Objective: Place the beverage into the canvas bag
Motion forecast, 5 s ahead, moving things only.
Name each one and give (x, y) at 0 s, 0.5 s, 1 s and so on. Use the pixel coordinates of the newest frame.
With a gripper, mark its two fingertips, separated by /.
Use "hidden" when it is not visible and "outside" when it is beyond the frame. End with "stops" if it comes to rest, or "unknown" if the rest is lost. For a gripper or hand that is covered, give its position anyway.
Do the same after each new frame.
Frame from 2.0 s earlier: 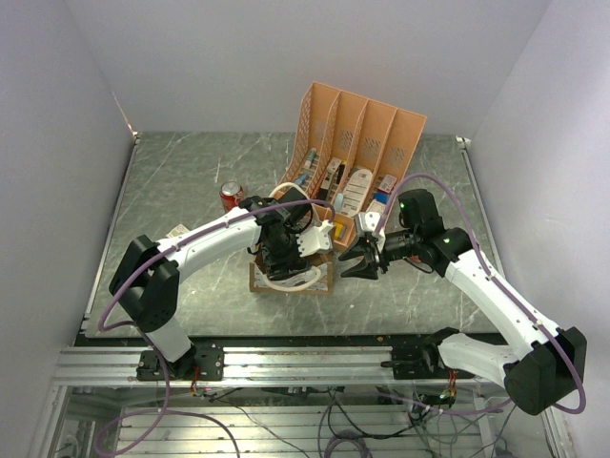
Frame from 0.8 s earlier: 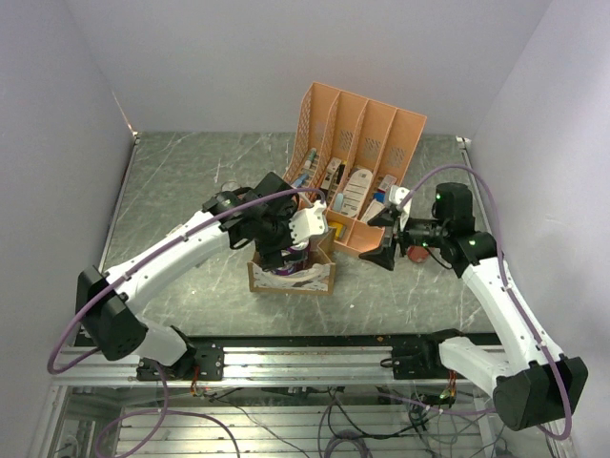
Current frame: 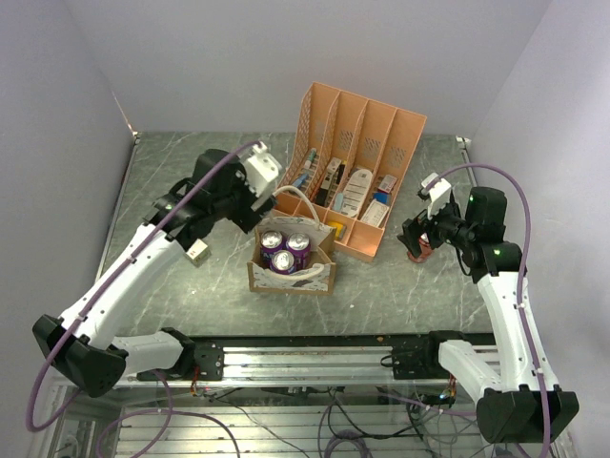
red soda can: hidden (233, 199) (233, 199) (233, 199) (233, 199) (232, 202) (226, 190) (235, 185) (262, 212) (285, 226) (309, 235)
robot's left gripper: (234, 184)/(259, 211) (197, 184)/(226, 199) (216, 187)/(242, 200) (221, 188)/(246, 199) (224, 191)/(247, 200) (226, 191)/(245, 200) (219, 188)/(238, 199) (216, 167)/(237, 183) (241, 190)/(255, 214) (274, 210)/(281, 234) (302, 219)/(306, 243)
robot's right gripper: (398, 235)/(425, 212) (395, 235)/(420, 212) (369, 238)/(381, 211) (340, 256)/(346, 228) (326, 256)/(334, 234) (317, 257)/(325, 241) (322, 250)/(326, 244) (328, 252)/(332, 245) (334, 252)/(342, 240) (338, 253)/(346, 241) (340, 254)/(346, 241)

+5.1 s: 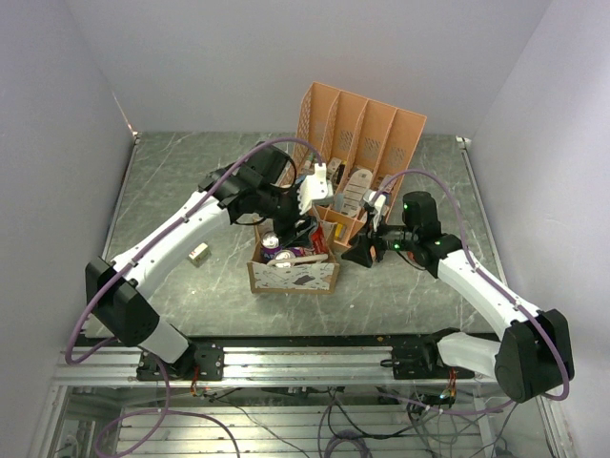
red soda can: (315, 238) (318, 244) (322, 250) hidden hidden hidden hidden hidden hidden (314, 264) (314, 264)
robot's left gripper: (310, 222)/(312, 246) (320, 233)/(320, 256) (324, 241)/(321, 264) (323, 251)/(318, 273) (320, 256)/(315, 278) (320, 257)/(316, 278) (320, 255)/(316, 279) (320, 255)/(317, 280) (319, 252)/(316, 281) (317, 249)/(314, 279) (316, 248)/(313, 278)
robot's right gripper: (342, 255)/(348, 242) (348, 249)/(355, 237) (351, 249)/(358, 236) (351, 250)/(359, 236) (352, 251)/(359, 235) (355, 251)/(363, 234) (356, 251)/(364, 234) stops

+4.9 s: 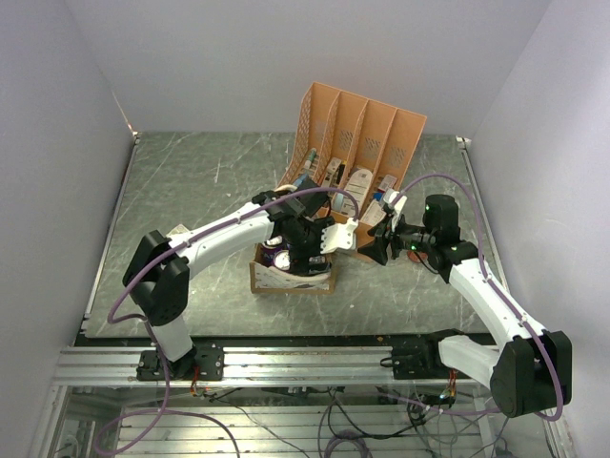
red soda can: (422, 246) (422, 246) (422, 246) (422, 246) (422, 246) (422, 245) (418, 231) (356, 212) (320, 213) (312, 221) (324, 225)
robot's left gripper: (315, 249)/(312, 279) (316, 238)/(313, 270) (299, 197)/(305, 233) (270, 190)/(283, 227) (278, 239)/(278, 274) (284, 255)/(279, 289) (293, 255)/(288, 283) (289, 274)/(289, 275) (285, 284)/(285, 284) stops
robot's right gripper: (358, 249)/(367, 232) (359, 248)/(369, 232) (377, 232)/(400, 208) (413, 223)/(445, 210) (414, 247)/(442, 237) (416, 242)/(434, 235) (417, 221)/(436, 210) (359, 208)/(368, 187) (314, 225)/(316, 203) (318, 228)/(322, 206) (331, 230)/(337, 207)

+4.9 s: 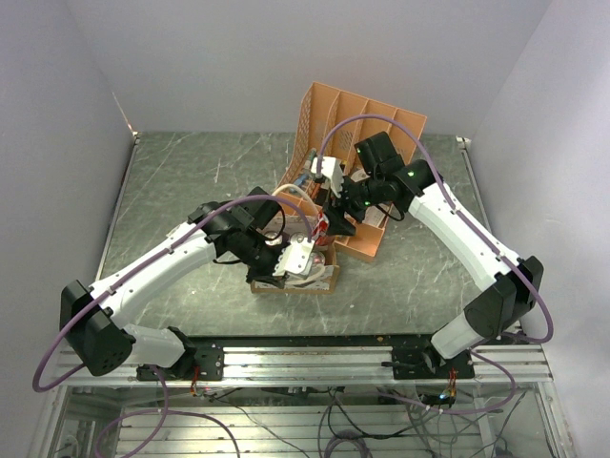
red soda can: (323, 224) (325, 228) (325, 235) (325, 238) (323, 245) (322, 247) stops
robot's right gripper: (328, 231)/(332, 209) (329, 232)/(335, 209) (323, 232)/(332, 211) (322, 234)/(332, 214) (320, 248)/(327, 227) (318, 250)/(324, 229) stops

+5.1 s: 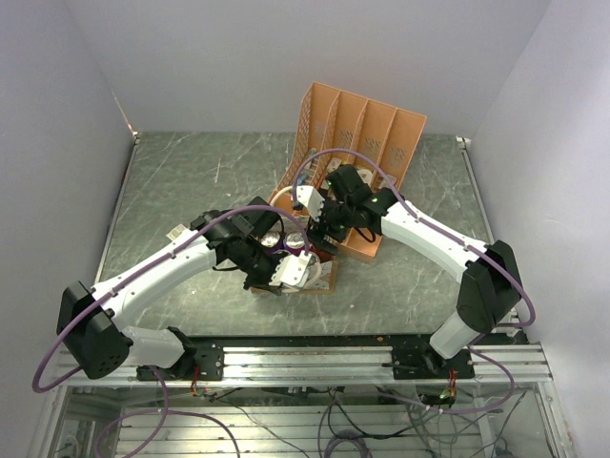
robot's left gripper: (282, 293)/(282, 294) (281, 293)/(281, 293) (280, 292)/(280, 292) (279, 291)/(279, 291) (278, 292)/(278, 292) (279, 291)/(279, 291) (283, 283)/(282, 288) (274, 250)/(272, 280) (210, 193)/(236, 220) (150, 183)/(189, 190) (157, 175)/(195, 181)
robot's right gripper: (316, 249)/(323, 224) (316, 241)/(323, 218) (319, 232)/(325, 213) (319, 239)/(325, 220) (316, 239)/(324, 215) (324, 230)/(332, 204) (364, 209)/(379, 185) (390, 202)/(414, 182) (413, 195)/(448, 180) (426, 181)/(466, 177) (431, 174)/(472, 171)

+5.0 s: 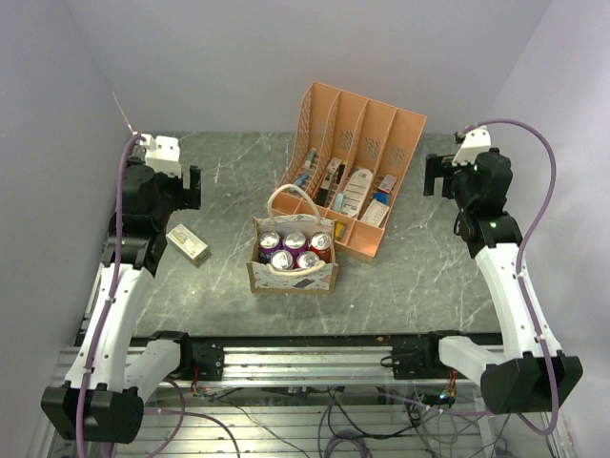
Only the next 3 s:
robot's right gripper: (429, 172)/(470, 168) (440, 184)/(482, 181) (436, 188)/(478, 181) (439, 188)/(482, 181) stops

